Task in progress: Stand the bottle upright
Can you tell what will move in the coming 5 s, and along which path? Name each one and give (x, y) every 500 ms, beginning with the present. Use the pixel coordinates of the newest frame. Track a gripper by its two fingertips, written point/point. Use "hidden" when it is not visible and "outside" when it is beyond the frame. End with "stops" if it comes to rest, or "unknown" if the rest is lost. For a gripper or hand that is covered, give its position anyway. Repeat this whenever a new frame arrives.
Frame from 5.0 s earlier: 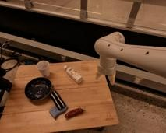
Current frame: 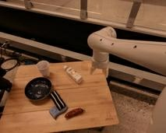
robot's right gripper: (91, 74)/(107, 76) (90, 72)/(106, 75) (89, 71)/(105, 73) (87, 70)/(103, 72) (86, 70)/(102, 71) (85, 70)/(100, 71) (83, 70)/(98, 70) (81, 70)/(96, 69) (79, 70)/(93, 68) (78, 70)/(92, 68) (77, 70)/(91, 68)

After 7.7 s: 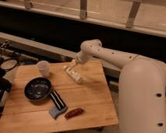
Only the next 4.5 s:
robot's right gripper: (70, 67)/(81, 65) (68, 69)/(79, 66) (67, 66)/(78, 63) (67, 64)/(77, 60) (63, 66)/(73, 62) (64, 66)/(73, 62) (63, 67)/(72, 63) (62, 67)/(71, 63) (62, 69)/(70, 65) (62, 69)/(70, 65)

